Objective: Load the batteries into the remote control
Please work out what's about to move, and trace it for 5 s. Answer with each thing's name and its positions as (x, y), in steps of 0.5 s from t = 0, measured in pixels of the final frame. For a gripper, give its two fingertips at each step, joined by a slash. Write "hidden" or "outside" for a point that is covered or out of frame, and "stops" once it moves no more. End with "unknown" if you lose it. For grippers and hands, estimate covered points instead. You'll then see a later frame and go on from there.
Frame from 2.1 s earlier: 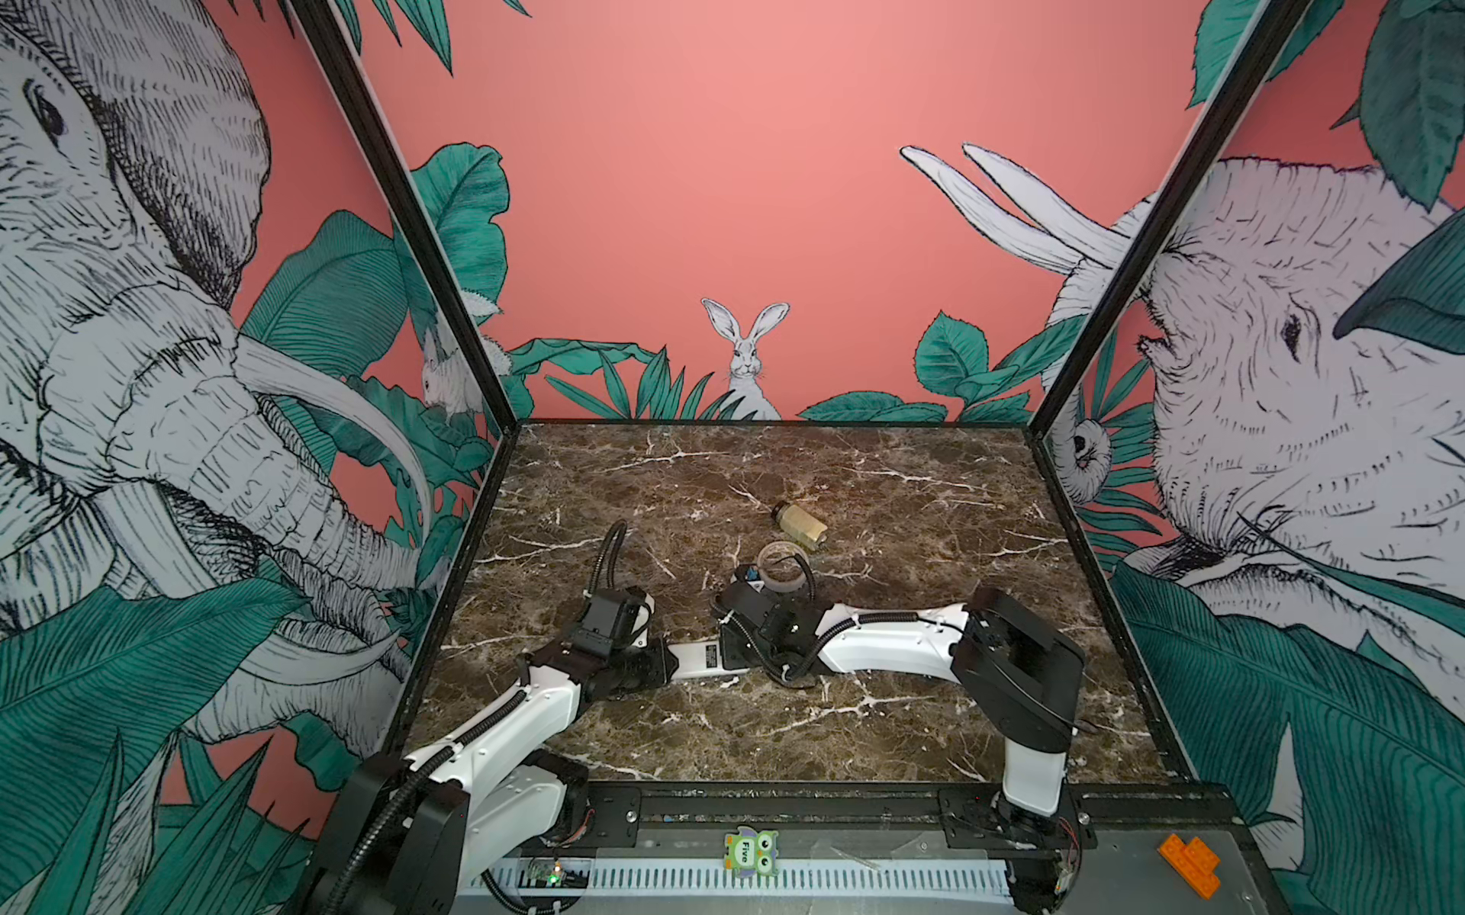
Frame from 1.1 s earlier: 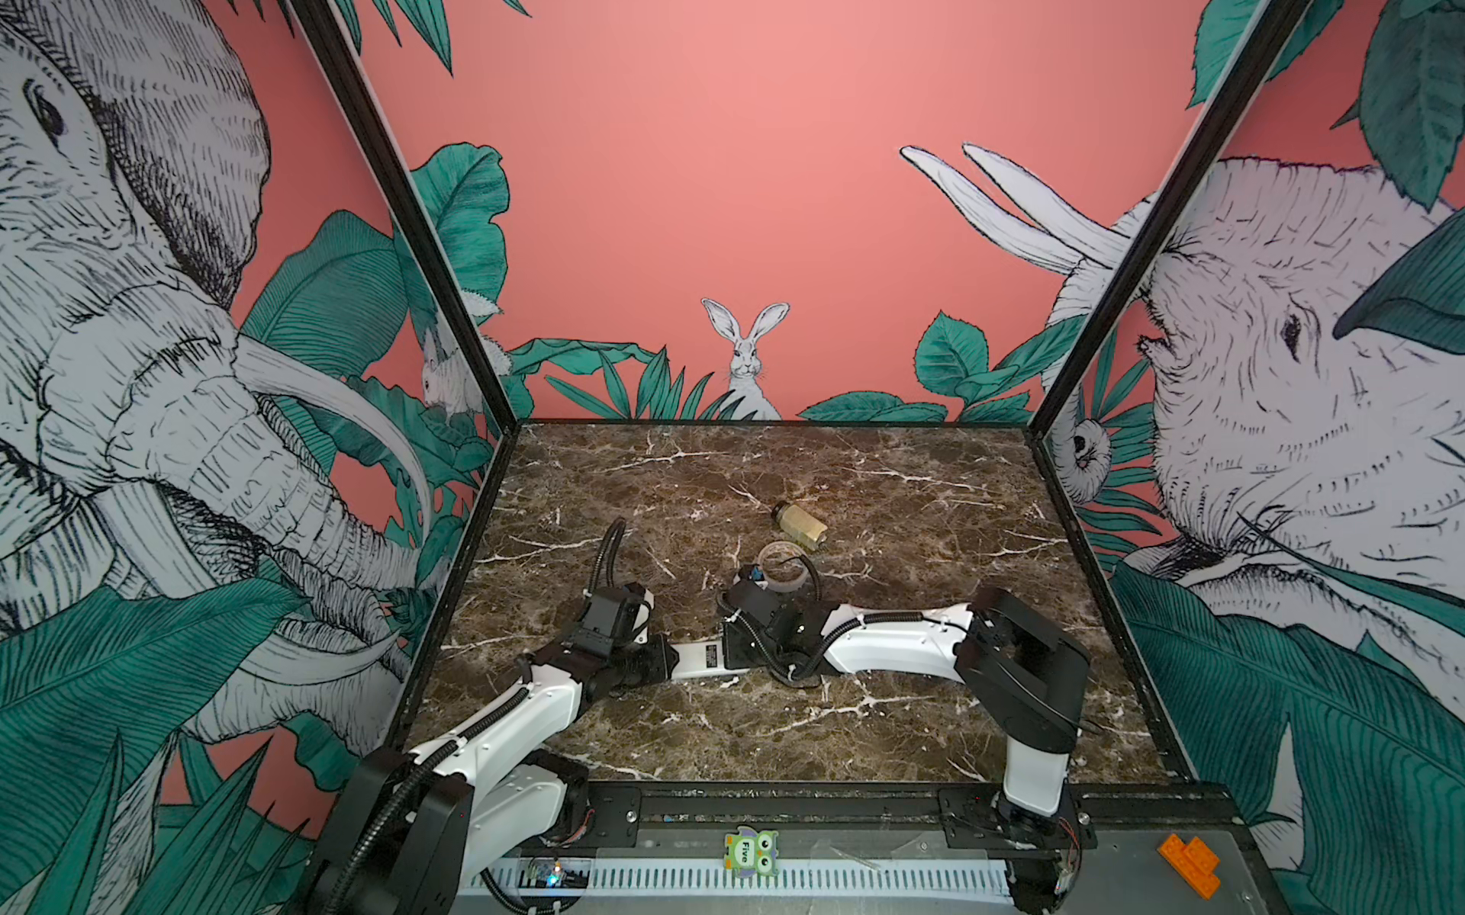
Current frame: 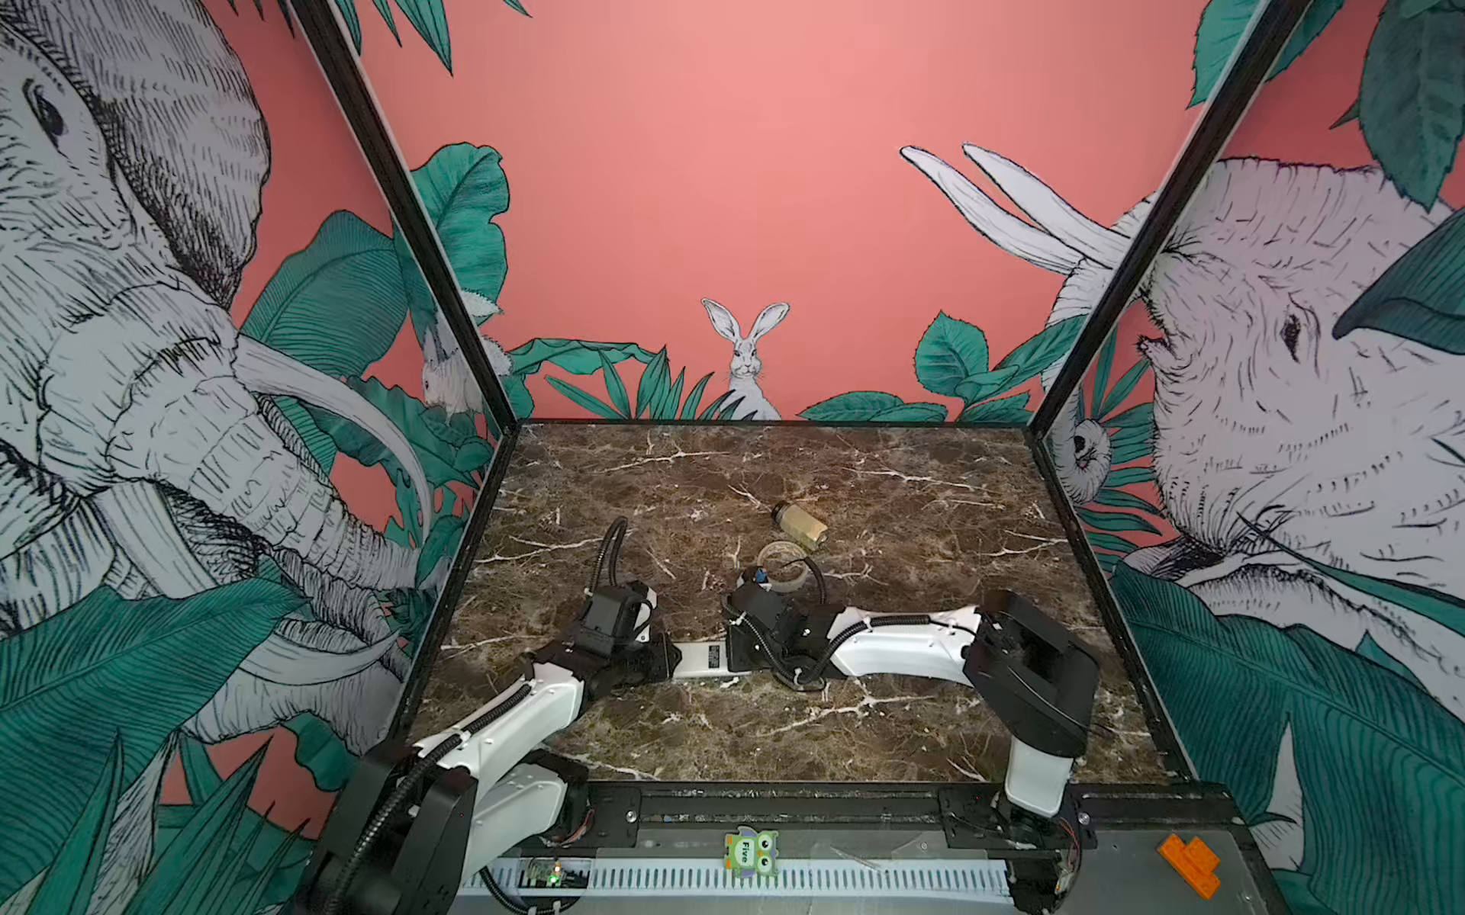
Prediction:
robot's right gripper: (734, 646)/(736, 646) (736, 647)/(737, 647) (736, 649)/(738, 649) (737, 648)/(738, 648) (737, 649)/(738, 649) (729, 650)/(742, 649) (726, 648)/(747, 647) (739, 636)/(771, 629) (768, 646)/(783, 603) (759, 649)/(759, 608) (750, 651)/(747, 618)

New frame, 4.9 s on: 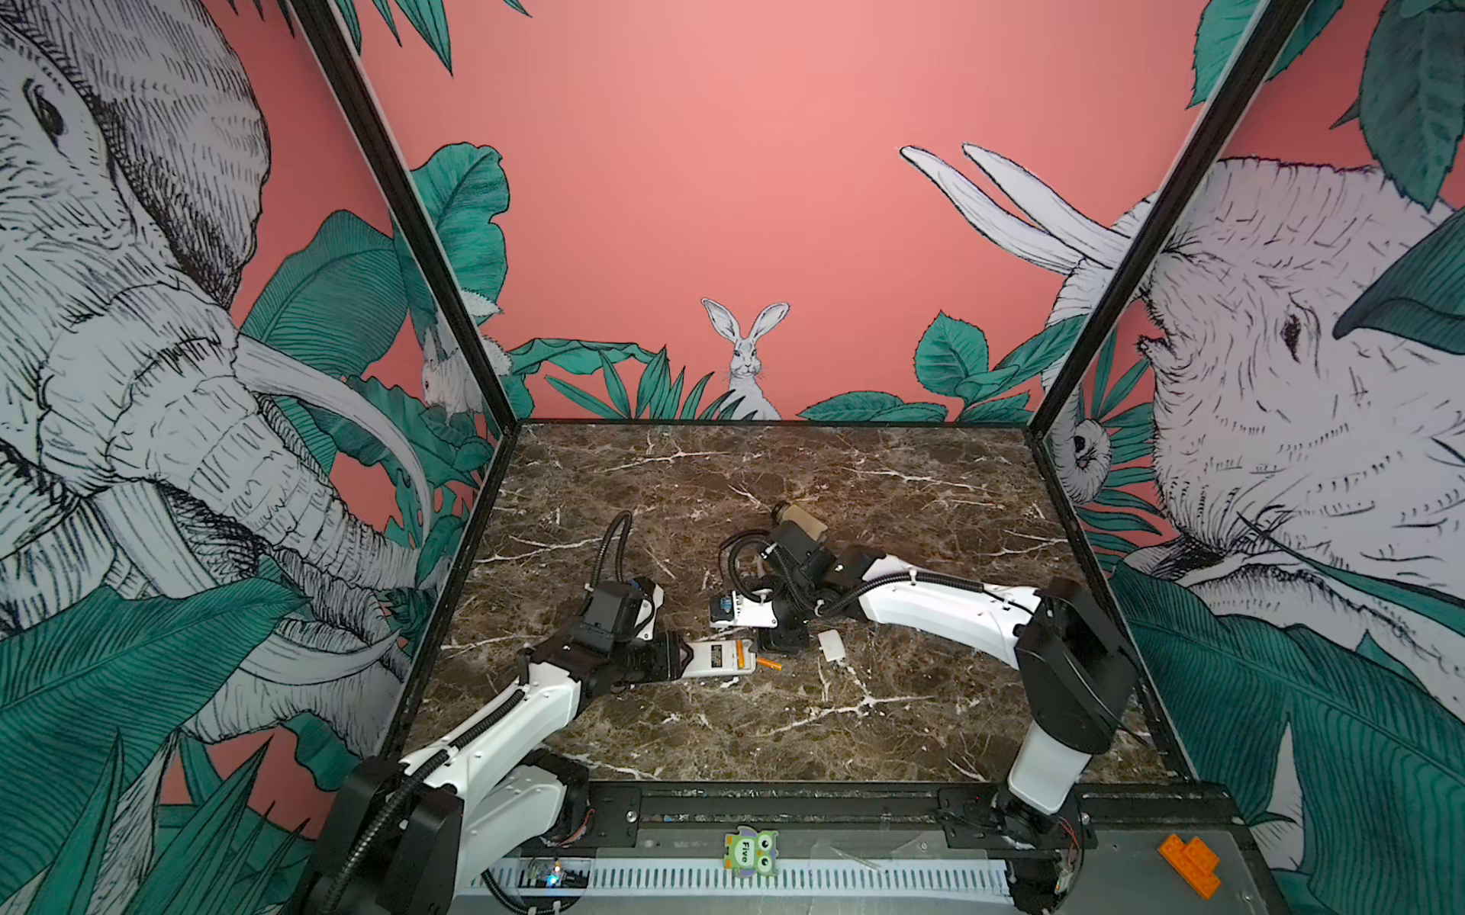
robot's right gripper: (750, 650)/(748, 615) (745, 655)/(742, 629) (743, 654)/(740, 632) (741, 652)/(737, 632) (740, 657)/(737, 639) (740, 657)/(737, 644) (740, 652)/(738, 645) (739, 651)/(738, 645) (738, 659)/(738, 655) (738, 661)/(736, 650) (746, 661)/(745, 640)

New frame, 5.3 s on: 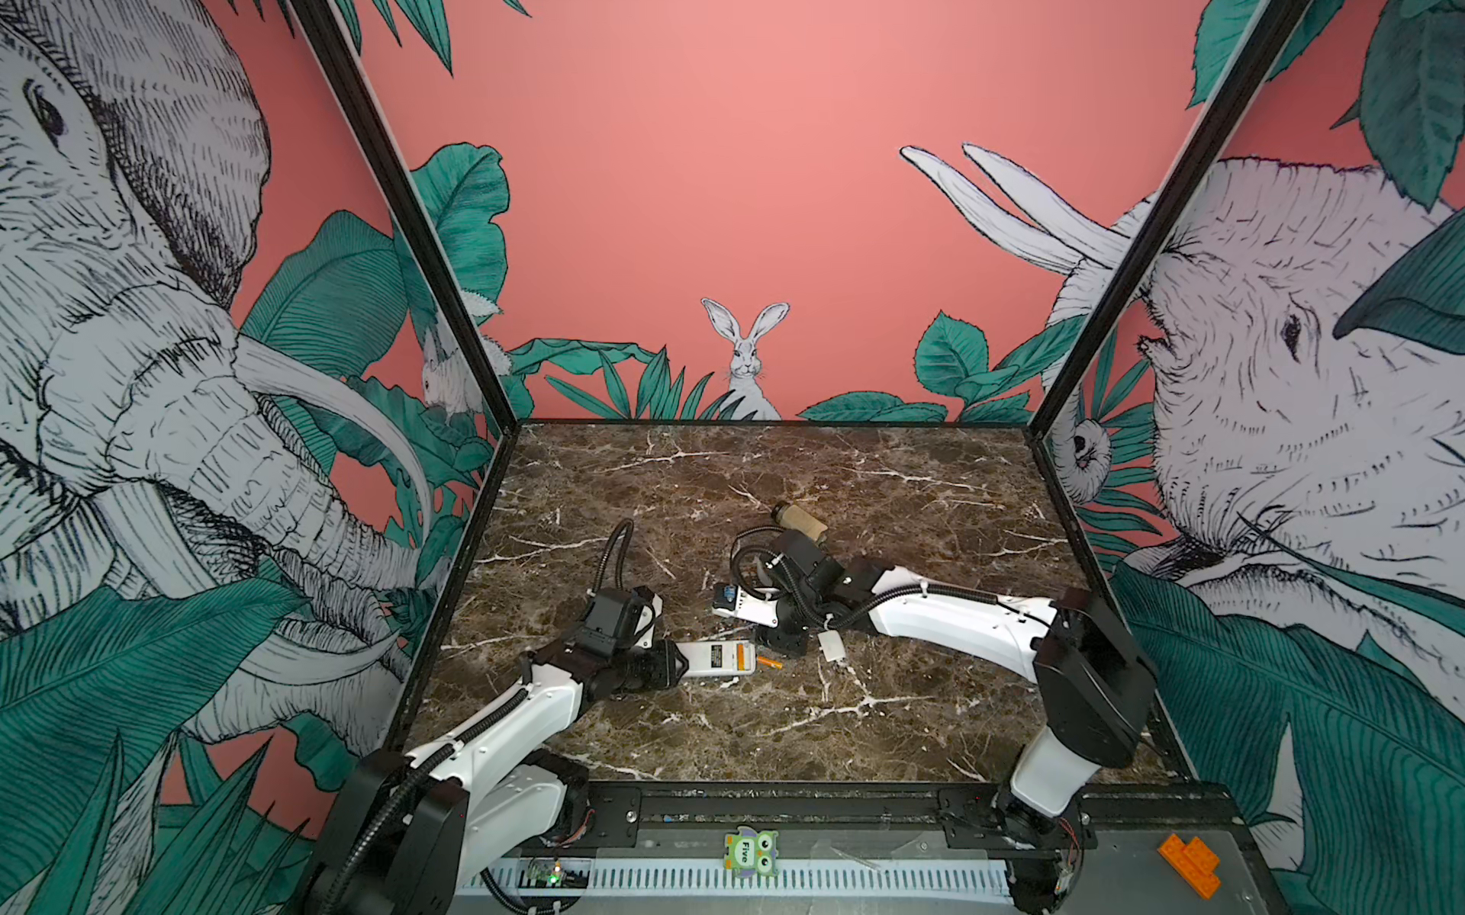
robot's left gripper: (665, 667)/(685, 663) (662, 666)/(683, 663) (660, 665)/(682, 661) (659, 663)/(680, 660) (657, 658)/(679, 655) (663, 652)/(682, 649) (669, 647)/(688, 644) (698, 633)/(714, 634) (697, 637)/(712, 637) (675, 640)/(692, 638) (667, 636)/(684, 634)
robot's right gripper: (751, 642)/(754, 620) (770, 668)/(778, 647) (771, 670)/(778, 653) (772, 667)/(773, 665) (773, 664)/(774, 662) (761, 656)/(762, 654) (757, 655)/(758, 654) (749, 654)/(749, 652) (770, 669)/(770, 667) (789, 675)/(788, 672) (801, 697)/(801, 695)

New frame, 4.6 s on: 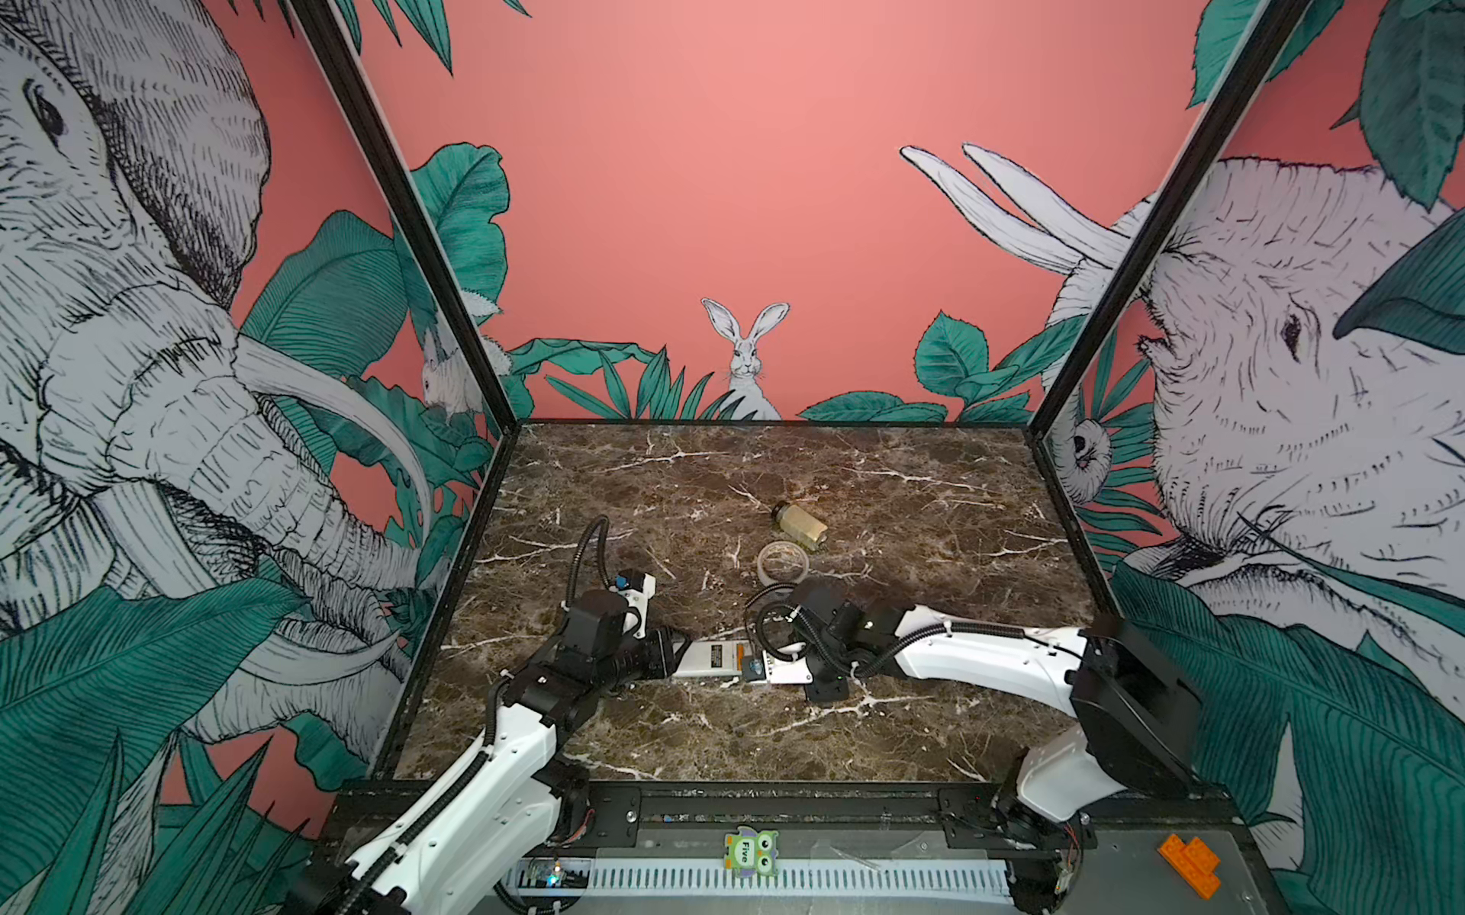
robot's left gripper: (672, 638)/(689, 637) (667, 636)/(684, 634) (665, 634)/(682, 633) (665, 635)/(682, 633) (666, 633)/(683, 630) (671, 632)/(689, 631) (729, 652)/(748, 662) (770, 674)/(787, 688) (788, 683)/(802, 698) (787, 694)/(797, 705) (789, 697)/(794, 702)
robot's right gripper: (792, 679)/(791, 677) (802, 698)/(802, 696) (801, 701)/(800, 698) (800, 704)/(796, 691) (804, 711)/(798, 684) (786, 694)/(792, 647) (827, 612)/(864, 581) (879, 608)/(925, 597) stops

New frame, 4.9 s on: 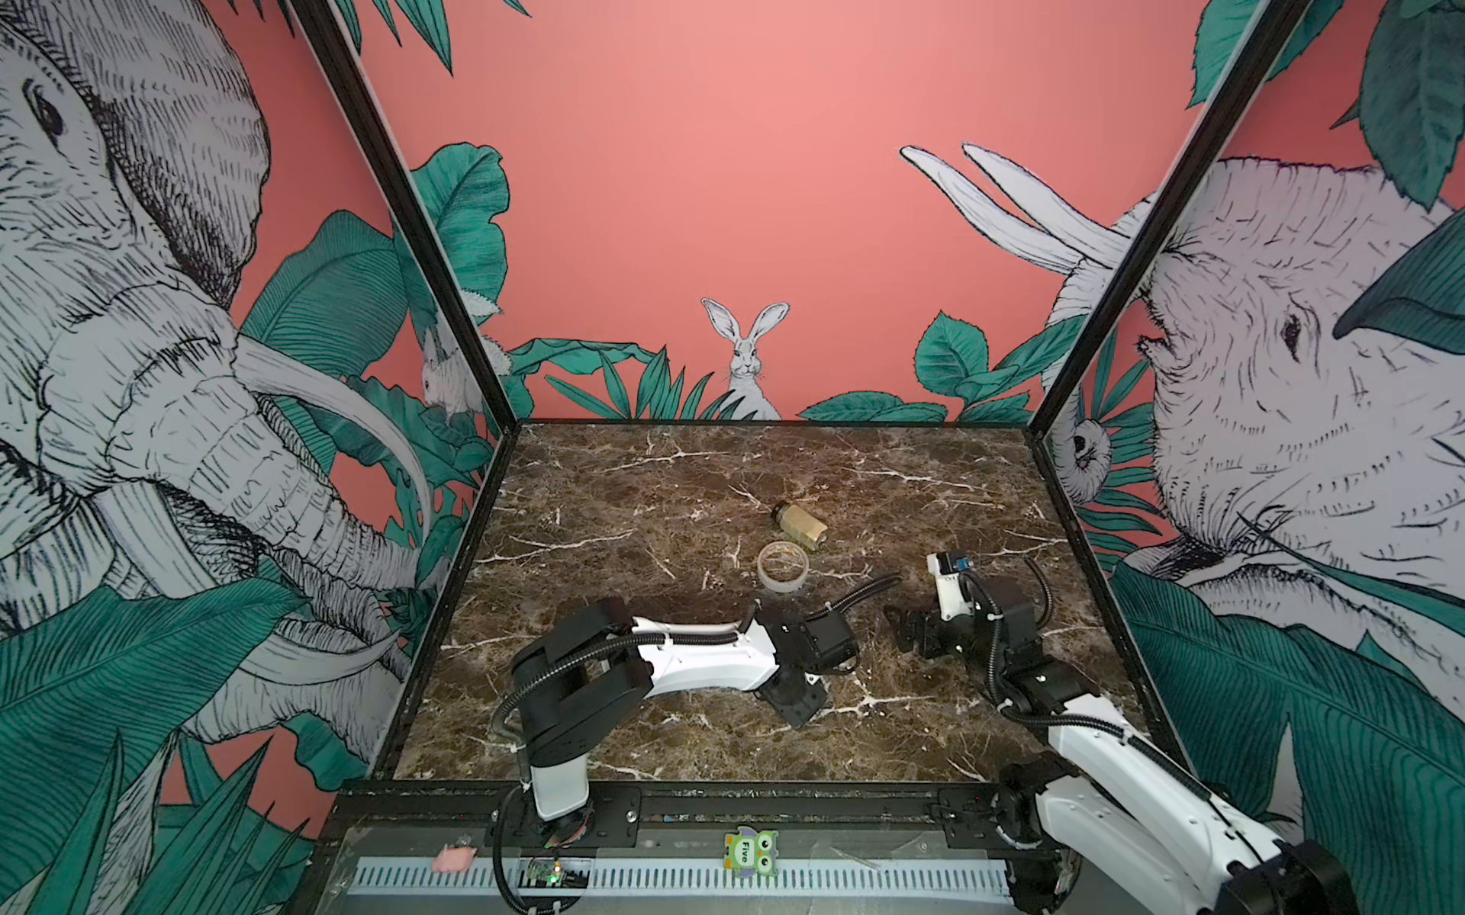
robot's left gripper: (789, 697)/(794, 702) (792, 699)/(796, 702) (780, 672)/(784, 674) (748, 648)/(752, 649) (739, 655)/(743, 656) (739, 661)/(743, 662) (739, 662)/(744, 663) (739, 657)/(751, 659) (739, 648)/(753, 651) (706, 651)/(724, 653) (677, 648)/(701, 648)

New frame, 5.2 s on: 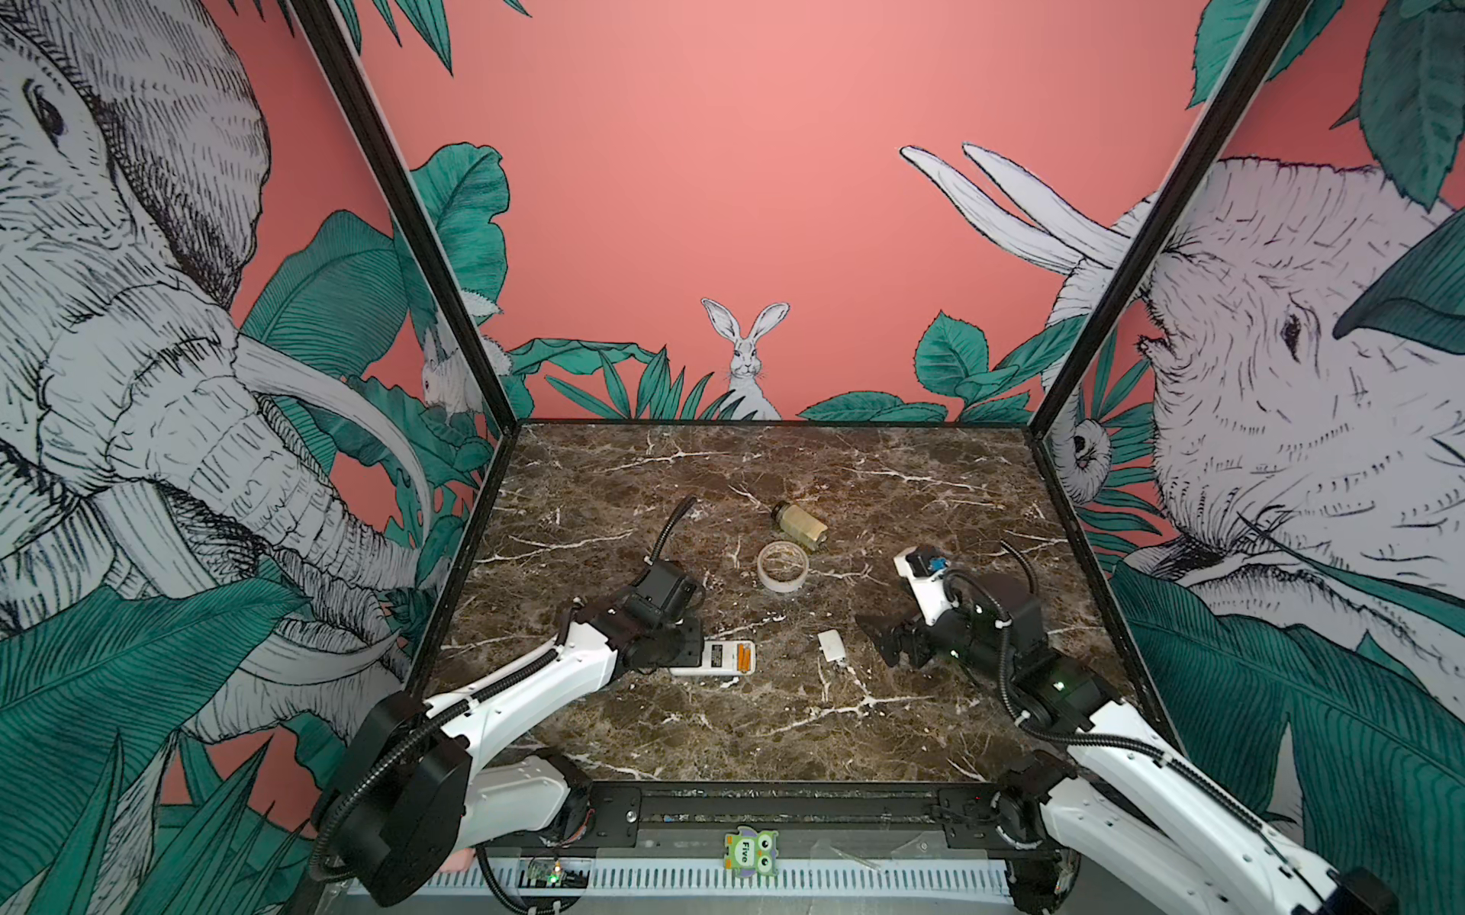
robot's right gripper: (857, 617)/(895, 588) (808, 647)/(838, 599) (781, 663)/(803, 609) (755, 662)/(770, 612) (744, 675)/(757, 632) (737, 667)/(750, 636) (740, 679)/(752, 659) (742, 682)/(751, 668) (746, 684)/(752, 674) stops

